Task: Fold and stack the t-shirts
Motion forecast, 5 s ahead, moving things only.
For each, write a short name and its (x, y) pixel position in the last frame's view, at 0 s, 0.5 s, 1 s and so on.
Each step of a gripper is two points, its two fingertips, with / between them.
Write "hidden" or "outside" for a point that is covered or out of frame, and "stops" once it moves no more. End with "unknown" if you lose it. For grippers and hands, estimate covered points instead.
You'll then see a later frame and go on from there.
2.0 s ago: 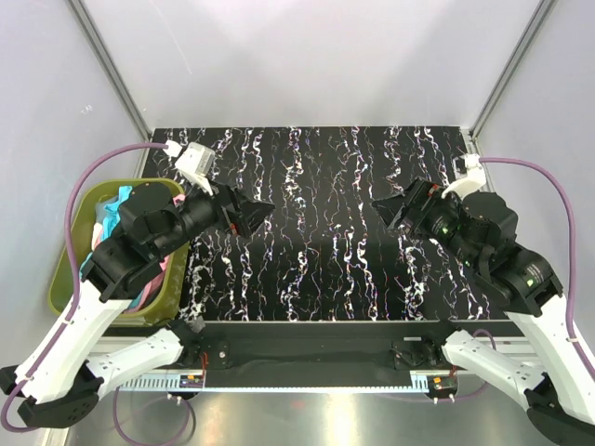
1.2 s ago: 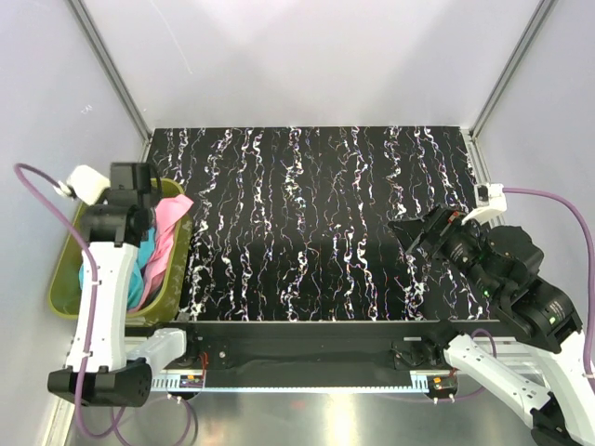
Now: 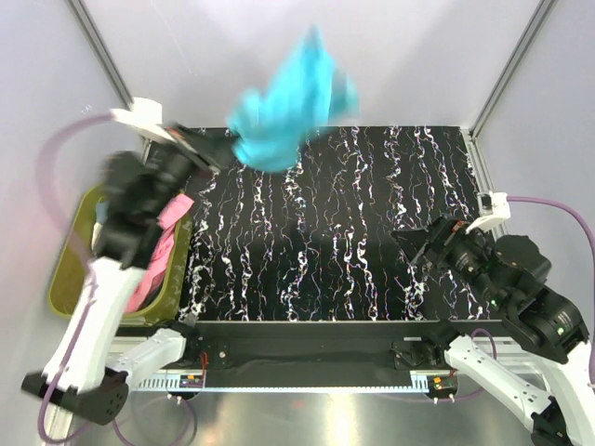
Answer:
turquoise t-shirt: (292, 107) (302, 198) (306, 235) (306, 235) (314, 215) (322, 212) (322, 212) (322, 213) (322, 215) (321, 219) (329, 227)
robot's left gripper: (239, 134)/(241, 134) (255, 251)/(278, 245) (257, 272)/(280, 270) (263, 281)/(267, 280) (246, 196)/(265, 190) (269, 234)/(286, 236) (297, 237)/(310, 240) (309, 265)/(318, 270) (272, 240)/(290, 243) (270, 225)/(270, 225) (263, 251)/(277, 250)
robot's right gripper: (392, 230)/(418, 233) (366, 230)/(395, 241) (360, 186)/(373, 193) (358, 187)/(369, 192) (403, 205)/(403, 205) (396, 231)/(396, 231) (390, 235)/(390, 235) (388, 234)/(388, 234) (387, 234)/(387, 234) (412, 225)/(412, 225) (417, 238)/(417, 238)

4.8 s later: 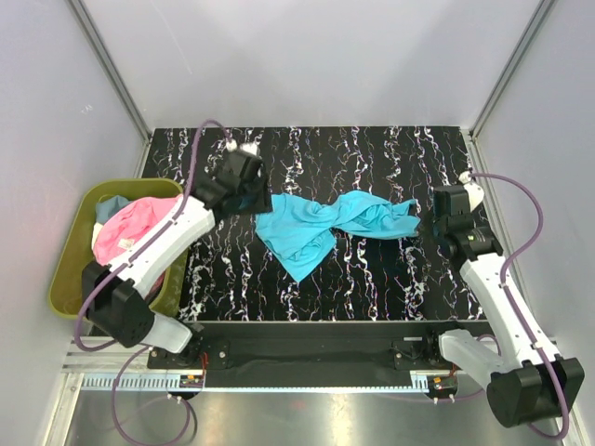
turquoise t-shirt: (327, 226) (332, 228) (333, 229) (334, 229) (329, 227) (326, 226) (327, 226) (327, 226) (327, 226) (323, 224) (317, 202)
robot's left gripper: (256, 209)/(271, 208) (274, 254)/(289, 251) (279, 249)/(292, 246) (283, 246)/(285, 246) (257, 185)/(258, 185) (252, 206)/(262, 203) (260, 239)/(268, 235) (263, 237)/(270, 234) (264, 238)/(269, 236) (265, 215)/(265, 215) (205, 113)/(205, 113)
robot's right gripper: (422, 226)/(422, 226) (413, 242)/(413, 242) (411, 240)/(411, 240) (409, 240)/(409, 240) (410, 240)/(410, 240) (411, 239)/(411, 239) (410, 237)/(410, 237) (409, 236)/(409, 236) (409, 236)/(409, 236) (415, 225)/(415, 225) (473, 160)/(473, 160)

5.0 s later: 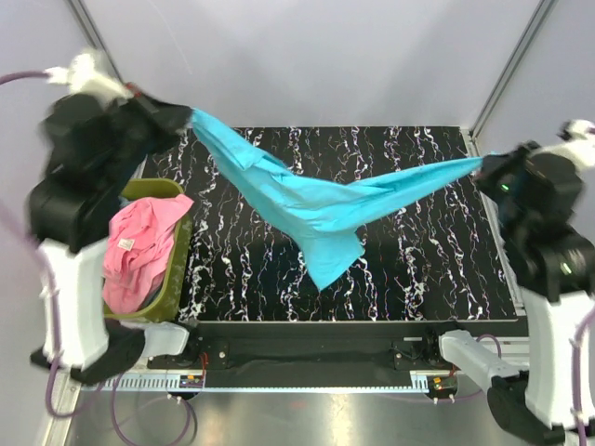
turquoise t-shirt: (316, 200) (299, 261) (328, 190) (338, 208) (338, 220) (338, 220) (338, 220) (338, 220) (338, 206) (322, 206) (320, 231)
robot's left gripper: (189, 107)/(189, 107) (210, 157)/(210, 157) (225, 101)/(225, 101) (233, 237)/(233, 237) (234, 243)/(234, 243) (237, 247)/(237, 247) (238, 249)/(238, 249) (237, 250)/(237, 250) (222, 193)/(222, 193) (174, 163)/(174, 163) (180, 134)/(180, 134)
robot's right gripper: (488, 157)/(488, 157) (460, 227)/(460, 227) (469, 152)/(469, 152) (436, 263)/(444, 271) (411, 187)/(421, 196) (383, 170)/(390, 177) (381, 172)/(388, 179) (385, 180)/(387, 182) (403, 166)/(403, 166) (514, 178)/(514, 178) (507, 168)/(507, 168)

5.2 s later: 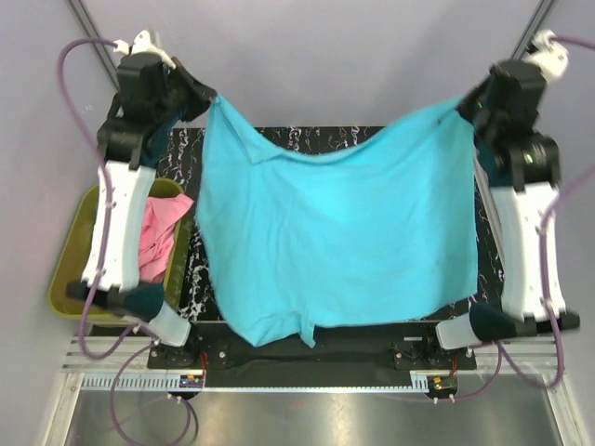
turquoise t-shirt: (337, 232) (335, 93) (316, 169) (316, 214) (317, 217) (317, 216) (318, 213) stops
robot's left gripper: (211, 89)/(211, 89) (162, 42)/(162, 42) (205, 208)/(205, 208) (216, 250)/(216, 250) (217, 247)/(217, 247) (219, 224)/(219, 224) (233, 204)/(233, 204) (241, 178)/(241, 178) (240, 188)/(240, 188) (239, 180)/(239, 180) (238, 180)/(238, 180)
robot's right gripper: (474, 94)/(474, 94) (503, 47)/(503, 47) (443, 225)/(443, 225) (432, 252)/(432, 252) (435, 247)/(435, 247) (440, 252)/(440, 252) (437, 241)/(437, 241) (437, 245)/(437, 245) (432, 241)/(432, 241) (431, 232)/(431, 232) (429, 230)/(429, 230)

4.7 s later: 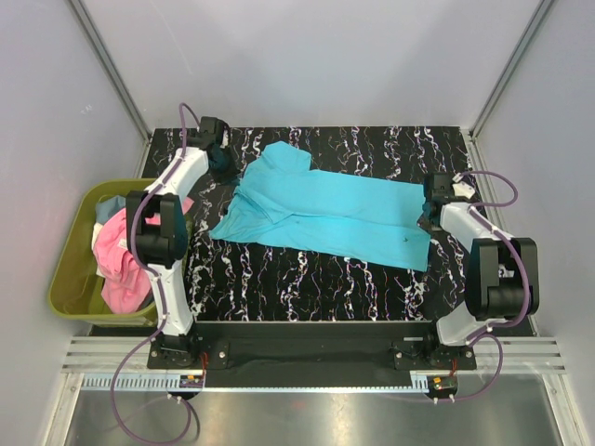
turquoise t-shirt: (320, 212) (320, 212) (320, 212) (323, 212) (325, 213) (325, 213) (325, 213) (326, 213) (326, 213) (327, 213) (336, 213)
robot's left gripper: (237, 183)/(237, 183) (242, 173)/(250, 170) (247, 192)/(263, 188) (231, 242)/(247, 237) (225, 226)/(243, 220) (265, 214)/(281, 208) (277, 218)/(286, 214) (289, 209)/(289, 209) (302, 191)/(308, 189) (271, 197)/(286, 194) (265, 195)/(279, 191)
robot's right gripper: (431, 232)/(431, 232) (426, 225)/(430, 228) (414, 231)/(421, 236) (427, 256)/(431, 262) (429, 242)/(435, 250) (394, 221)/(402, 227) (397, 218)/(405, 224) (399, 217)/(407, 223) (399, 218)/(407, 224) (392, 240)/(400, 246) (402, 256)/(409, 264)

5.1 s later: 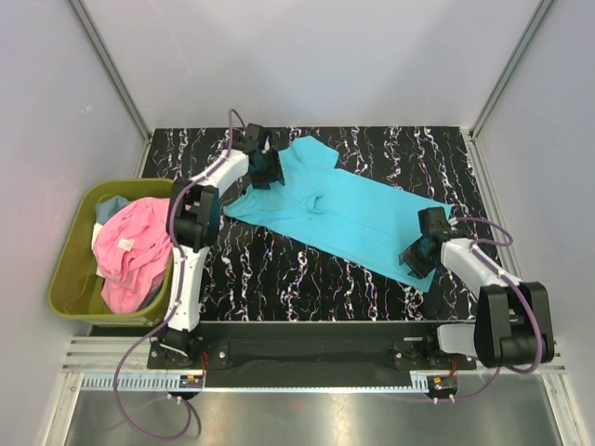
turquoise t-shirt: (341, 212) (342, 210) (342, 210) (329, 212) stops
robot's left gripper: (269, 188)/(283, 184) (264, 179)/(279, 173) (269, 204)/(284, 197) (238, 223)/(254, 215) (251, 133)/(268, 124) (259, 152)/(270, 142) (270, 150)/(280, 142) (277, 150)/(277, 150) (274, 147)/(274, 147) (271, 140)/(271, 140) (257, 145)/(257, 145)
robot's right gripper: (402, 263)/(409, 271) (394, 223)/(404, 230) (410, 213)/(420, 220) (427, 196)/(438, 204) (431, 191)/(442, 199) (422, 185)/(433, 193) (423, 187)/(434, 195) (430, 198)/(440, 205) (432, 201)/(432, 202) (435, 198)/(435, 198) (437, 200)/(437, 200)

